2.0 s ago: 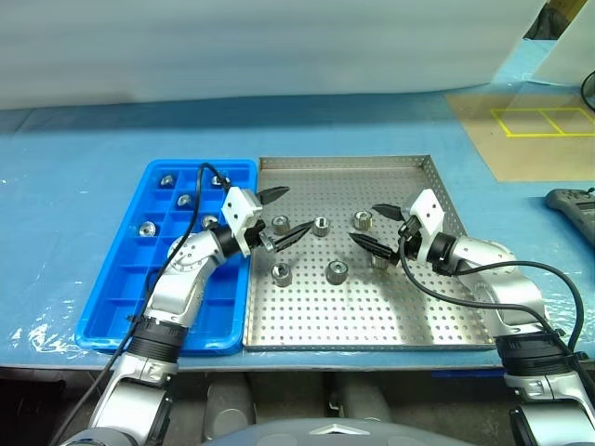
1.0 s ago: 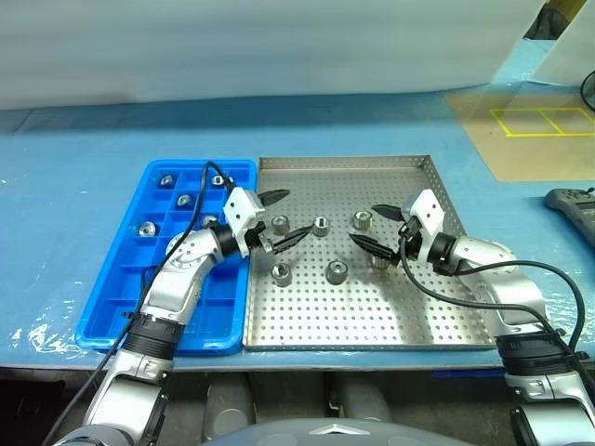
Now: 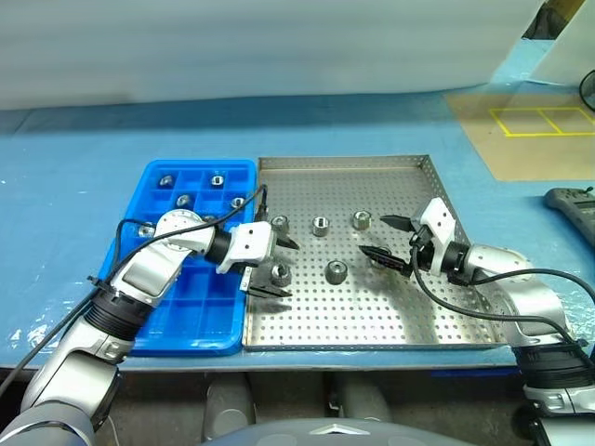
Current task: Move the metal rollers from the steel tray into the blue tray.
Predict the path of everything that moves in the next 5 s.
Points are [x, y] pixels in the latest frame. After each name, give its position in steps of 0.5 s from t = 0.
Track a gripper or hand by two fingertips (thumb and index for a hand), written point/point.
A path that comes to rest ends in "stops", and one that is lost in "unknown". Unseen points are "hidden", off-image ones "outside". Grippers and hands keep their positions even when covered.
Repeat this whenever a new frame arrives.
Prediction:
metal roller: [281, 274] [280, 274] [279, 274] [278, 274] hidden hidden [265, 257] [263, 247] [264, 242] stops
left gripper: [299, 248]/[292, 295] [300, 256]/[286, 300] [300, 262]/[279, 303] [296, 262]/[264, 296] [290, 257]/[256, 285] [292, 252]/[260, 280] [294, 238]/[264, 269] [297, 226]/[266, 256] [303, 213]/[277, 243] [311, 201]/[290, 231] [321, 192]/[308, 226]
right gripper: [379, 218]/[359, 246] [383, 226]/[364, 258] [381, 226]/[363, 259] [380, 224]/[361, 257] [378, 222]/[359, 253] [377, 220]/[356, 251] [374, 221]/[353, 252] stops

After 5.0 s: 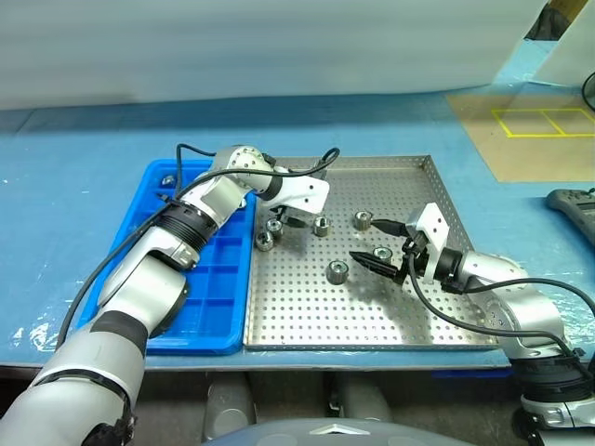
metal roller: [265, 241] [265, 241] [265, 241] [265, 241] [265, 241] [264, 242] [264, 242] [264, 242] [264, 242] [271, 240] [279, 239]
metal roller: [274, 228] [274, 228] [274, 228] [274, 228] [274, 228] [274, 228] [274, 228] [274, 228] [274, 228] [282, 227] [289, 226]
metal roller: [322, 227] [322, 227] [322, 227] [322, 227] [326, 217] [320, 185] [281, 168] [218, 189] [164, 213] [149, 232] [135, 251]
metal roller: [337, 272] [337, 272] [337, 272] [337, 272] [337, 272] [337, 272] [337, 272] [337, 272] [337, 272] [344, 274] [351, 276]
left gripper: [321, 192]/[308, 226] [323, 218]/[308, 255] [326, 210]/[315, 246] [328, 210]/[323, 240] [327, 209]/[329, 227] [317, 176]/[327, 196] [274, 160]/[290, 176] [210, 185]/[228, 192] [152, 210]/[175, 211] [138, 229]/[161, 229] [124, 247]/[148, 246]
right gripper: [370, 222]/[349, 252] [368, 222]/[348, 252] [368, 222]/[348, 252] [368, 222]/[348, 252] [369, 223]/[348, 253] [365, 223]/[345, 253] [358, 223]/[339, 254] [353, 224]/[336, 255] [350, 224]/[334, 256] [333, 221]/[320, 254] [317, 217]/[307, 252]
human hand: outside outside outside outside outside outside [575, 295]/[534, 278] [585, 318]/[561, 312] outside outside [590, 330]/[578, 333]

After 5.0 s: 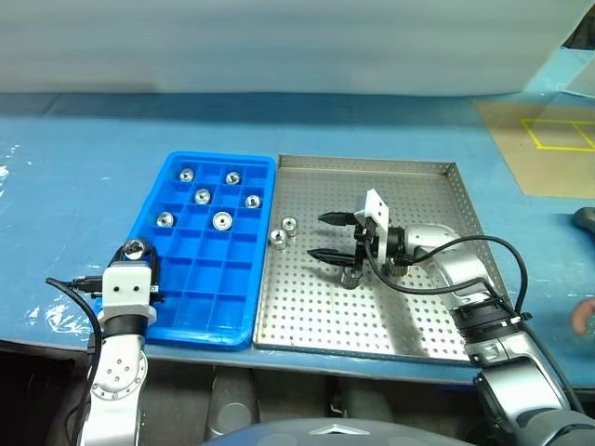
metal roller: [289, 226] [290, 226] [290, 226] [290, 226] [288, 226] [281, 226] hidden [264, 228] stops
metal roller: [135, 251] [141, 254] [141, 258] [149, 270] [149, 275] [137, 283] [123, 294] [122, 296] stops
metal roller: [351, 276] [351, 276] [351, 276] [351, 276] [350, 275] [340, 272] [329, 269] stops
left gripper: [124, 247]/[148, 246] [130, 249]/[153, 249] [129, 254]/[153, 252] [116, 257]/[166, 252] [197, 209]/[242, 223] [265, 190]/[294, 222] [308, 195]/[329, 232] [330, 224]/[340, 265] [337, 246]/[341, 282] [339, 264]/[340, 281] [343, 255]/[346, 283]
right gripper: [317, 217]/[307, 252] [312, 215]/[302, 250] [313, 215]/[303, 250] [315, 216]/[305, 250] [337, 205]/[321, 236] [381, 209]/[358, 239] [400, 234]/[375, 263] stops
human hand: [590, 330]/[578, 333] outside outside outside outside outside outside outside outside outside [534, 204]/[478, 206]

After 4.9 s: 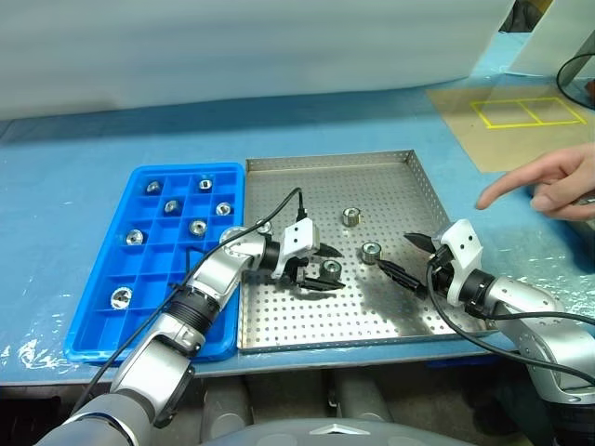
metal roller: hidden hidden hidden hidden [258, 242] [265, 241] stops
metal roller: [264, 228] [263, 228] [262, 228] [261, 229] [267, 228] [276, 227] stops
metal roller: [121, 298] [120, 299] [119, 300] [118, 300] [124, 295] [133, 288] [136, 286] hidden hidden [140, 282] [137, 284]
metal roller: [330, 271] [330, 263] [331, 256] [320, 229] [258, 219] [208, 237] [182, 239] [172, 248] [176, 249] hidden hidden
left gripper: [343, 256]/[346, 285] [341, 251]/[346, 276] [339, 245]/[345, 266] [326, 218]/[336, 234] [253, 211]/[272, 219] [200, 228]/[220, 233] [173, 231]/[194, 233] [160, 241]/[182, 240] [144, 237]/[187, 235] [169, 222]/[218, 226] [219, 203]/[260, 218]
right gripper: [403, 235]/[376, 260] [400, 232]/[372, 257] [397, 229]/[368, 254] [377, 221]/[351, 249] [353, 216]/[332, 246] [331, 218]/[316, 253] [327, 218]/[313, 253] [327, 217]/[313, 253] [327, 217]/[313, 251] [332, 217]/[316, 251] [349, 214]/[330, 246]
human hand: [534, 204]/[478, 206] outside outside outside outside [555, 206]/[495, 204] outside outside outside outside outside

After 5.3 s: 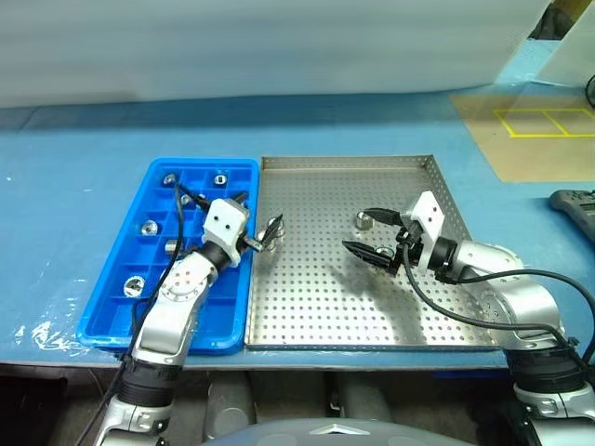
metal roller: [266, 241] [261, 241] [258, 242] stops
metal roller: [276, 227] [270, 227] [267, 228] stops
metal roller: [134, 286] hidden hidden hidden hidden hidden hidden [120, 300] [120, 300] [120, 300] hidden
metal roller: [175, 248] hidden hidden hidden hidden hidden hidden [160, 257] [160, 257] [160, 257] hidden
left gripper: [247, 192]/[283, 214] [268, 190]/[290, 221] [280, 190]/[289, 230] [282, 197]/[286, 239] [295, 201]/[298, 243] [314, 205]/[315, 246] [325, 206]/[326, 247] [336, 207]/[337, 247] [329, 202]/[332, 240] [309, 193]/[317, 229] [293, 194]/[303, 228]
right gripper: [363, 211]/[342, 242] [371, 213]/[347, 243] [375, 214]/[350, 243] [373, 215]/[349, 244] [380, 218]/[356, 247] [392, 223]/[368, 254] [396, 227]/[370, 257] [399, 231]/[373, 260] [397, 232]/[370, 261] [390, 230]/[363, 259] [387, 231]/[360, 259]

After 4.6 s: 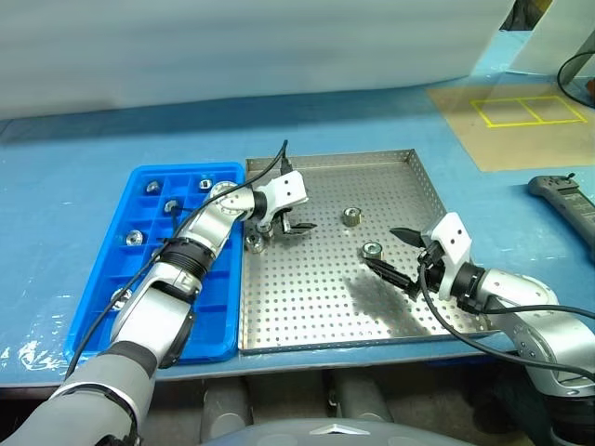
metal roller: [254, 242] [254, 242] [254, 242] [253, 243] [254, 238] [274, 230] [296, 224] [307, 216] [321, 209] [331, 208] [335, 209]
metal roller: [264, 229] [264, 229] [264, 229] [262, 229] [261, 223] [277, 214] [293, 206] [300, 200] [312, 194] [321, 193] [325, 194]
left gripper: [308, 190]/[317, 225] [290, 195]/[299, 229] [271, 201]/[281, 233] [265, 212]/[271, 234] [268, 212]/[271, 228] [285, 203]/[290, 218] [304, 197]/[311, 209] [312, 193]/[317, 200] [323, 187]/[329, 193] [333, 187]/[338, 192] [337, 188]/[341, 193]
right gripper: [390, 230]/[363, 258] [386, 231]/[360, 259] [383, 233]/[356, 260] [381, 232]/[354, 259] [381, 231]/[353, 257] [380, 230]/[352, 256] [376, 229]/[348, 255] [369, 217]/[340, 243] [356, 203]/[326, 230] [349, 200]/[321, 227] [345, 198]/[322, 218]

